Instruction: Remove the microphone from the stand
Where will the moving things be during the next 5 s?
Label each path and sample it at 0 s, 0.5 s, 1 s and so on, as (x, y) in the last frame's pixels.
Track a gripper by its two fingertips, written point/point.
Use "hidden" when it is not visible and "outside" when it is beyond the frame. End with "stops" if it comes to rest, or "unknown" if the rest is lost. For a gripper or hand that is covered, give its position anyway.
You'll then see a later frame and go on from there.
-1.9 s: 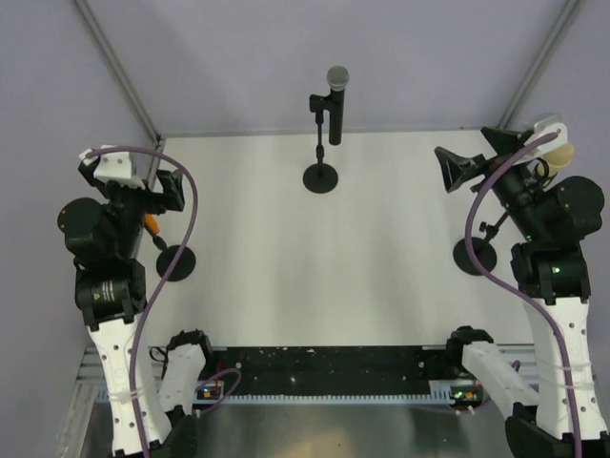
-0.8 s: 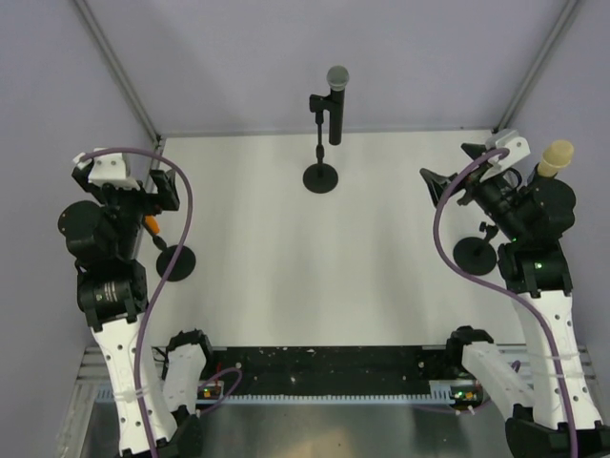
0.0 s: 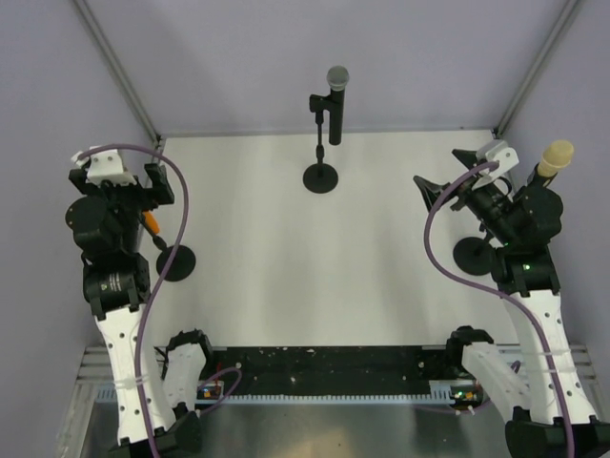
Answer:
orange microphone: (132, 198) (132, 198) (132, 198) (132, 198) (135, 196) (144, 193) (163, 190) (192, 189) (229, 192) (276, 201) (305, 212)
black microphone stand with round base: (158, 240) (158, 240) (158, 240) (158, 240) (160, 239) (166, 237) (180, 236) (202, 236) (240, 239) (278, 245) (295, 250)
robot's left gripper: (116, 170)/(162, 165) (130, 193)/(175, 192) (124, 235)/(165, 225) (125, 233)/(162, 221) (140, 218)/(159, 211) (142, 216)/(155, 212) (161, 212)/(174, 210) (195, 210)/(207, 213) (234, 210)/(243, 216) (281, 216)/(286, 226) (303, 227)/(307, 239)
robot's right gripper: (416, 175)/(452, 150) (413, 176)/(449, 151) (412, 175)/(447, 151) (412, 175)/(448, 152) (412, 175)/(448, 152) (413, 175)/(448, 152) (412, 176)/(448, 153) (412, 177)/(447, 154) (409, 183)/(443, 158) (405, 188)/(436, 163) (406, 191)/(435, 164)

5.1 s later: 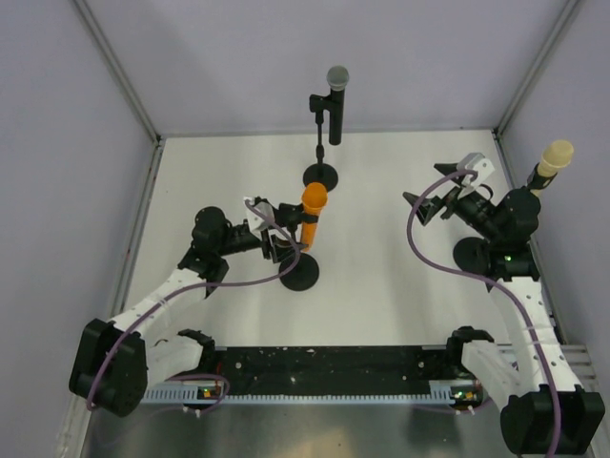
robot's left gripper: (302, 222)/(308, 244) (297, 212)/(308, 246) (294, 213)/(306, 247) (286, 209)/(296, 247) (263, 193)/(280, 231) (277, 197)/(289, 236) (283, 200)/(293, 238) (285, 194)/(296, 230) (283, 195)/(295, 229) (285, 198)/(296, 227) (289, 204)/(295, 223)
robot's right gripper: (405, 192)/(434, 165) (403, 194)/(431, 166) (402, 196)/(430, 168) (395, 216)/(415, 183) (385, 200)/(397, 160) (344, 217)/(347, 178) (318, 224)/(318, 188) (311, 222)/(312, 189) (309, 213)/(311, 192) stops

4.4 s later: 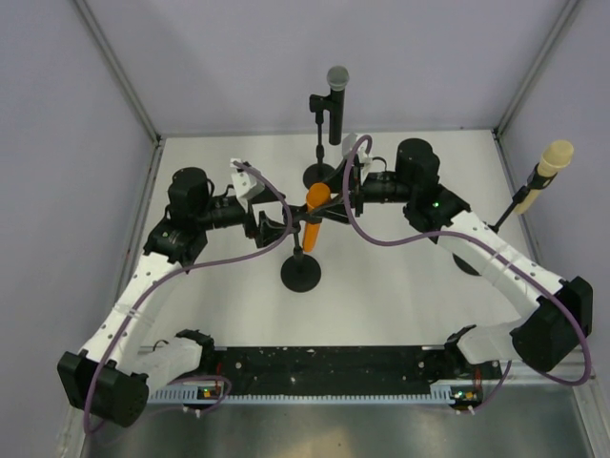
orange microphone: (315, 216) (315, 216) (315, 216) (315, 216) (315, 216) (315, 216) (315, 216) (315, 216) (315, 216) (317, 214) (335, 199)
robot's left gripper: (285, 197)/(296, 228) (289, 202)/(295, 224) (290, 207)/(294, 221) (285, 198)/(294, 230) (288, 202)/(295, 229) (291, 207)/(295, 226) (290, 204)/(296, 231) (292, 201)/(297, 226) (295, 211)/(296, 217) stops
robot's right gripper: (309, 211)/(311, 193) (310, 211)/(312, 193) (310, 210)/(312, 192) (309, 211)/(311, 193) (308, 212)/(310, 193) (309, 211)/(311, 193) (309, 212)/(311, 194) (309, 212)/(311, 194) (309, 212)/(311, 194) (310, 212)/(313, 193) (326, 198)/(333, 179)

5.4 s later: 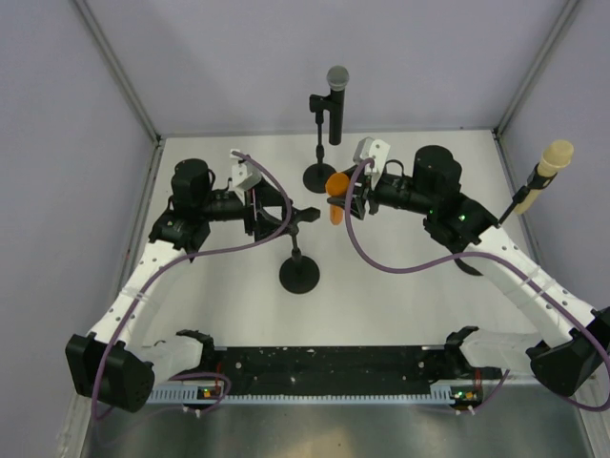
orange microphone: (337, 198) (337, 198) (340, 180) (347, 148) (333, 162) (330, 161) (322, 153) (311, 137) (278, 117) (249, 115) (215, 149)
robot's left gripper: (292, 202)/(296, 227) (292, 200)/(296, 233) (289, 174)/(295, 212) (306, 161)/(311, 200) (320, 159)/(323, 199) (334, 172)/(335, 189) (334, 174)/(335, 188) (317, 149)/(322, 164) (270, 116)/(284, 127) (232, 126)/(247, 134) (196, 160)/(210, 164)
robot's right gripper: (328, 197)/(335, 178) (328, 197)/(335, 177) (329, 180)/(337, 159) (338, 151)/(347, 126) (326, 162)/(332, 138) (322, 160)/(326, 136) (321, 163)/(334, 117) (328, 150)/(351, 104) (334, 165)/(358, 124) (344, 189)/(366, 148) (344, 206)/(362, 163)

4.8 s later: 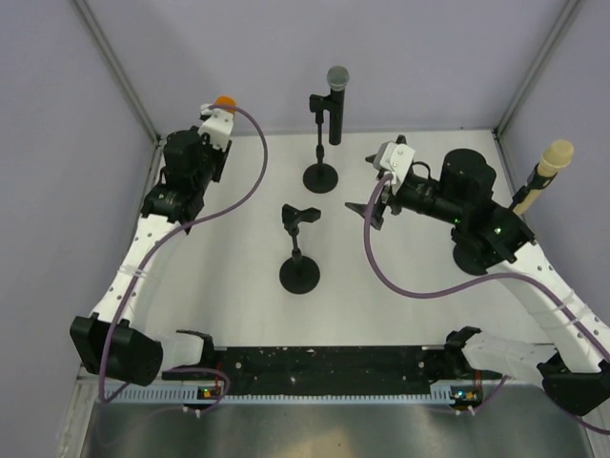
orange microphone: (218, 133) (207, 181) (197, 196) (194, 205) (195, 207) stops
robot's left gripper: (203, 151)/(217, 156) (198, 191)/(210, 194) (188, 209)/(199, 211) (186, 218)/(197, 219) (184, 219)/(197, 220) (179, 218)/(201, 220) (178, 218)/(202, 220) (177, 217)/(206, 219) (171, 192)/(203, 193) (222, 198)/(245, 215) (249, 211)/(263, 235)
robot's right gripper: (345, 203)/(364, 160) (343, 210)/(359, 166) (343, 214)/(358, 168) (342, 215)/(357, 169) (342, 215)/(357, 170) (344, 215)/(359, 170) (344, 216)/(359, 171) (344, 217)/(359, 171) (342, 222)/(356, 177) (331, 259)/(334, 218) (314, 259)/(318, 224)

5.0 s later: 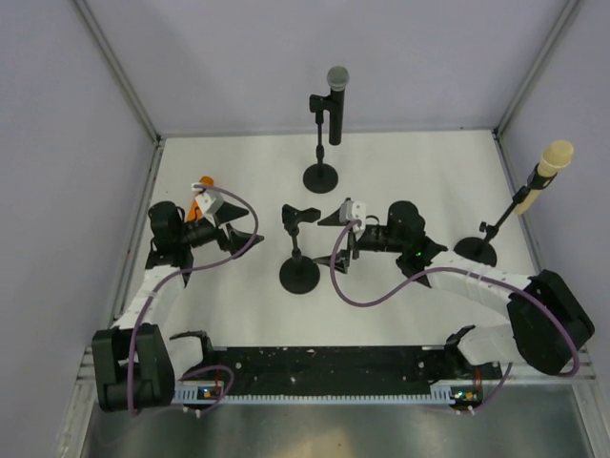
black microphone stand with round base: (297, 253) (297, 253) (297, 253) (297, 253) (297, 253) (297, 253) (296, 231) (302, 205) (309, 193) (314, 189) (318, 185)
robot's left gripper: (249, 212)/(263, 235) (238, 204)/(258, 224) (229, 201)/(253, 219) (228, 200)/(251, 219) (229, 201)/(252, 221) (230, 202)/(252, 222) (238, 205)/(258, 229) (277, 192)/(291, 224) (299, 191)/(311, 220) (301, 192)/(315, 215) (314, 207)/(316, 210)
robot's right gripper: (313, 259)/(317, 225) (296, 271)/(302, 241) (291, 263)/(300, 243) (289, 262)/(297, 246) (285, 257)/(292, 245) (288, 256)/(292, 248) (286, 248)/(290, 240) (293, 198)/(298, 191) (299, 196)/(304, 190) (305, 188)/(310, 183) (304, 187)/(309, 182)

